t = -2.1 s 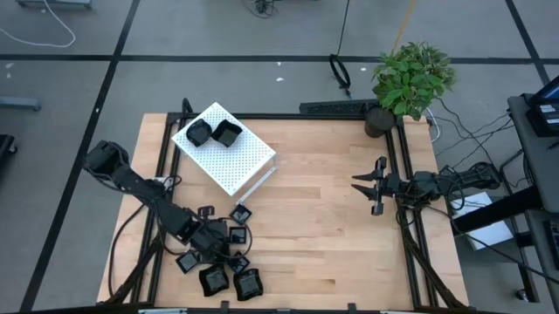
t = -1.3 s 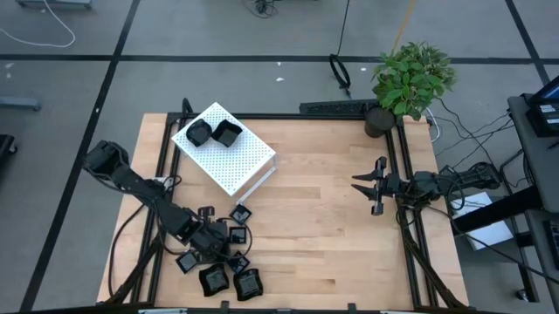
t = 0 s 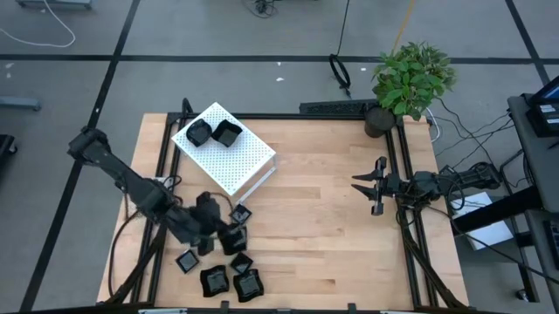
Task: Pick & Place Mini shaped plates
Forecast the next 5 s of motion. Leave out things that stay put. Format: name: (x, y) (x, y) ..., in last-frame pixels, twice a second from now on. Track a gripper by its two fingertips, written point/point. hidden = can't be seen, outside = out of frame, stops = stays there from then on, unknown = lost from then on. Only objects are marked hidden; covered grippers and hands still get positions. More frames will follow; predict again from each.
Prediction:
black wavy-edged mini plate: (232, 240) (231, 195) (229, 150) (228, 125) (227, 129) (226, 132) stops
robot's left gripper: (231, 227)/(231, 227) (234, 173)/(234, 173) (214, 120)/(214, 120) (218, 121)/(219, 121) (211, 126)/(212, 126) (214, 127)/(215, 127) (215, 127)/(216, 128) (214, 123)/(220, 126) (222, 172)/(221, 177) (241, 258)/(235, 266) (256, 281)/(254, 290)

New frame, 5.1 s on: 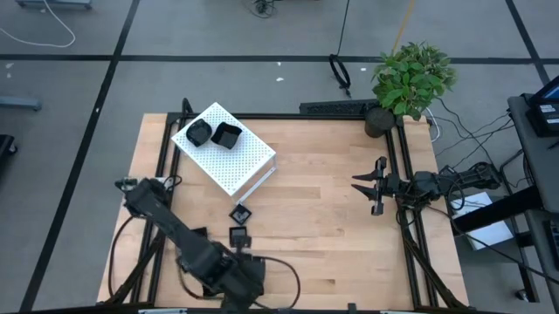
black wavy-edged mini plate: (248, 285) hidden hidden hidden hidden hidden hidden (256, 278) (254, 270) (251, 226) (240, 167)
robot's left gripper: (251, 270)/(251, 279) (249, 278)/(250, 289) (250, 271)/(251, 285) (251, 271)/(251, 285) (252, 273)/(252, 282) (252, 275)/(252, 280) (253, 278)/(253, 283) (255, 277)/(255, 282) (256, 277)/(256, 277) (255, 228)/(255, 229) (219, 119)/(219, 119)

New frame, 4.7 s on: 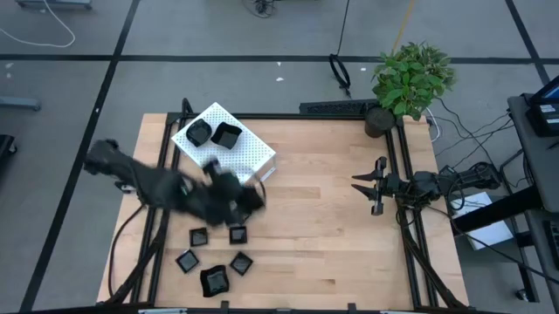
black wavy-edged mini plate: (250, 200) (233, 145) (226, 127) (227, 131) (227, 135) stops
robot's left gripper: (246, 184)/(246, 184) (213, 110)/(213, 110) (219, 120)/(219, 120) (220, 127)/(221, 127) (216, 128)/(221, 129) (218, 158)/(221, 164) (213, 238)/(213, 246) (230, 280)/(228, 292) (204, 263)/(207, 274) (214, 260)/(216, 271) (214, 261)/(216, 272)

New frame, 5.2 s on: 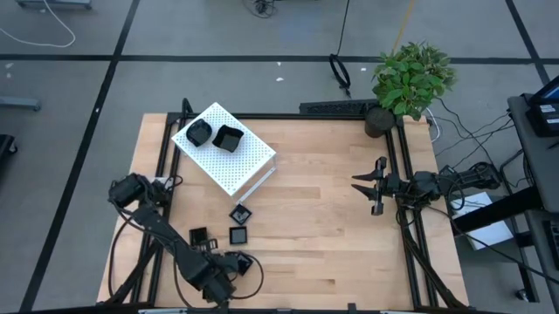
black wavy-edged mini plate: (216, 283) (216, 228) (216, 174) (218, 137) (225, 134) (229, 139) stops
robot's left gripper: (217, 267)/(218, 274) (215, 259)/(215, 259) (220, 181)/(220, 181) (205, 123)/(205, 123) (220, 126)/(220, 126) (221, 130)/(221, 130) (217, 133)/(223, 136) (220, 175)/(221, 181) (226, 207)/(224, 216) stops

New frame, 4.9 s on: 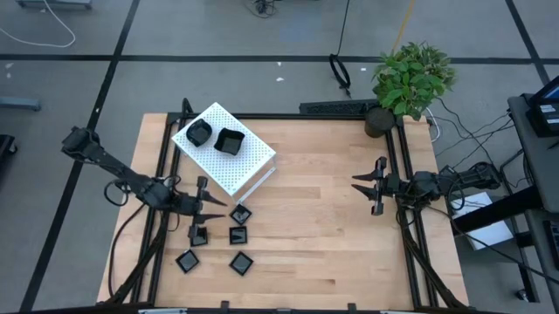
small black square plate: (187, 261) (187, 261) (187, 261) hidden hidden hidden hidden hidden (227, 182) (227, 179) (228, 176)
small black square plate: (198, 236) (198, 236) (199, 236) (201, 234) (216, 224) stops
robot's left gripper: (228, 207)/(226, 217) (221, 205)/(221, 213) (171, 258)/(178, 264) (182, 252)/(188, 257) (207, 236)/(212, 242) (203, 239)/(208, 245) (206, 242)/(207, 243) (215, 234)/(215, 234) (222, 180)/(222, 180) (221, 170)/(222, 171) (220, 169)/(223, 171)

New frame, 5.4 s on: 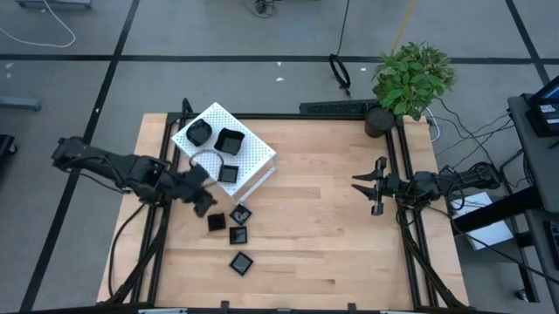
small black square plate: (217, 222) (217, 222) (217, 222) (221, 227) (226, 222) (230, 204) (220, 171) (225, 171) (228, 175) stops
small black square plate: (238, 235) (238, 235) (238, 235) (239, 235) (281, 240) (296, 242) stops
robot's left gripper: (215, 196)/(219, 202) (211, 213)/(216, 221) (209, 212)/(214, 219) (215, 220)/(218, 225) (215, 227)/(215, 227) (225, 209)/(225, 209) (207, 169)/(207, 169) (216, 173)/(217, 174) (218, 174)/(221, 175) (220, 169)/(223, 173) (213, 162)/(216, 167)

